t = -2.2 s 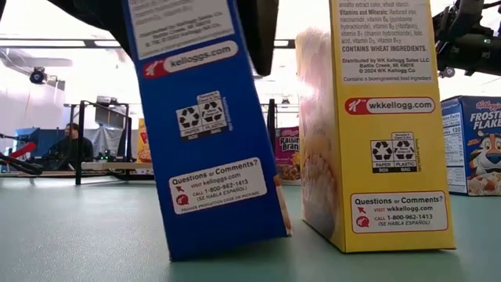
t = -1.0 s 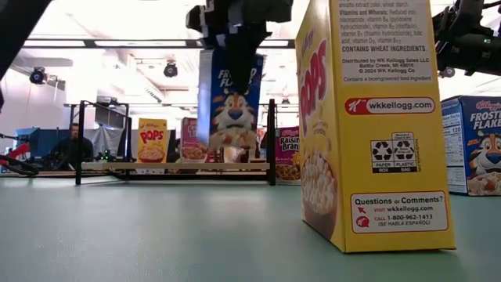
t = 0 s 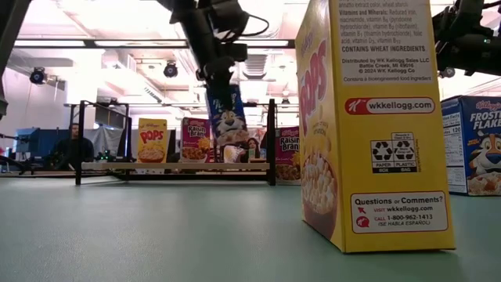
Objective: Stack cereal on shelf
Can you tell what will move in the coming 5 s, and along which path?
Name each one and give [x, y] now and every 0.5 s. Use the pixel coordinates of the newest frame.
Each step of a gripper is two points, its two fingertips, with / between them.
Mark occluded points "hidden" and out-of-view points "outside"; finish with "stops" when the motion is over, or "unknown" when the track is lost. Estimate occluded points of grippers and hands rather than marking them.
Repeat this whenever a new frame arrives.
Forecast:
blue Frosted Flakes box: [227, 114] [230, 122] [229, 130] [231, 136] [235, 140] [239, 141] [240, 138] [239, 138] [235, 139] stops
robot's left gripper: [229, 108]/[231, 108] [231, 116]/[231, 117] [233, 121]/[232, 123] [235, 129]/[234, 131] [239, 134]/[238, 134] [245, 135]/[244, 134] [245, 125]/[244, 124] [238, 108]/[238, 105] [243, 117]/[243, 114] [236, 114]/[237, 111] [229, 116]/[232, 113]

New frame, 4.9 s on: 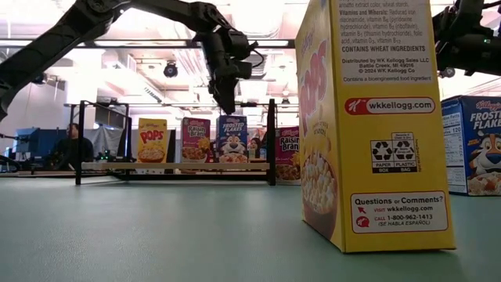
robot's left gripper: [230, 115]/[232, 111] [231, 125]/[234, 122] [235, 125]/[236, 123] [238, 126]/[239, 124] [243, 125]/[243, 124] [242, 126]/[243, 125] [240, 119]/[241, 117] [223, 95]/[225, 91] [202, 87]/[206, 81] [206, 69]/[211, 62] [200, 75]/[200, 65]

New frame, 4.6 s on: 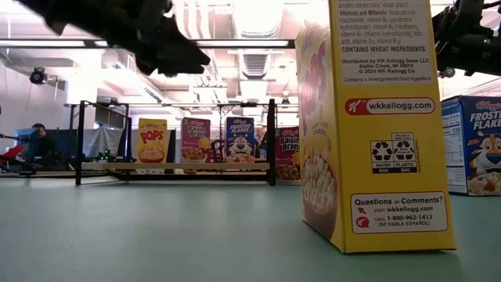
robot's left gripper: [204, 70]/[208, 62] [202, 73]/[200, 63] [202, 62]/[199, 48] [202, 60]/[199, 47] [202, 78]/[204, 67] [202, 85]/[204, 77] [202, 86]/[204, 78] [202, 89]/[204, 81] [200, 93]/[202, 86] [199, 95]/[201, 87] [195, 97]/[196, 89]
robot's right gripper: [393, 45]/[386, 62] [393, 45]/[386, 62] [391, 51]/[384, 69] [391, 51]/[384, 68] [390, 52]/[385, 69] [390, 50]/[385, 67] [387, 56]/[384, 73] [368, 72]/[370, 86] [373, 88]/[381, 95] [358, 102]/[368, 108] [321, 102]/[330, 111]

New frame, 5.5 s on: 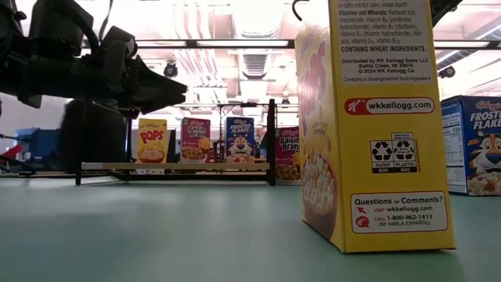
purple Raisin Bran box: [294, 156] [294, 156] [294, 156] [294, 156] [295, 156] [295, 155] [295, 155] [294, 156] [294, 156] [294, 156] [310, 152]
robot's right gripper: [298, 116]/[306, 125] [289, 117]/[296, 126] [291, 118]/[298, 125] [291, 98]/[296, 108] [289, 112]/[297, 122] [288, 123]/[297, 128] [290, 117]/[299, 121] [289, 126]/[298, 128] [289, 139]/[298, 140] [291, 141]/[296, 142] [310, 134]/[313, 137]

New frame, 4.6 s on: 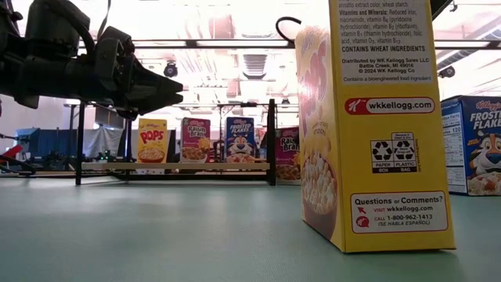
purple Raisin Bran box: [294, 156] [305, 143] [275, 100] [235, 87] [209, 111] [196, 130] [189, 136] stops
robot's left gripper: [183, 98]/[182, 88] [181, 100]/[181, 87] [175, 113]/[177, 101] [168, 119]/[171, 107] [167, 121]/[170, 109] [166, 123]/[169, 112] [165, 127]/[168, 115] [165, 128]/[168, 117] [165, 129]/[168, 117] [164, 129]/[168, 117] [163, 133]/[166, 122]
robot's right gripper: [292, 142]/[296, 142] [310, 123]/[312, 128] [290, 74]/[290, 83] [240, 67]/[241, 73] [214, 93]/[216, 95] [200, 112]/[203, 113] [190, 115]/[194, 115] [194, 118]/[200, 116] [191, 109]/[197, 108] [193, 101]/[199, 99] [184, 104]/[188, 106]

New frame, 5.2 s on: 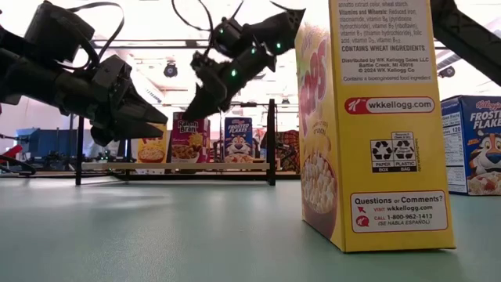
robot's left gripper: [162, 134]/[166, 122] [162, 134]/[166, 122] [162, 134]/[166, 122] [162, 134]/[166, 122] [162, 134]/[166, 122] [162, 134]/[166, 122] [162, 134]/[166, 122] [162, 134]/[165, 121] [162, 133]/[165, 120] [161, 140]/[165, 128] [161, 149]/[166, 138]
robot's right gripper: [182, 113]/[187, 114] [189, 130]/[196, 129] [185, 123]/[193, 123] [182, 124]/[190, 125] [181, 128]/[190, 128] [180, 120]/[189, 121] [190, 108]/[198, 110] [236, 77]/[242, 87] [342, 79]/[347, 97] [442, 89]/[437, 103] [462, 97]/[449, 106]

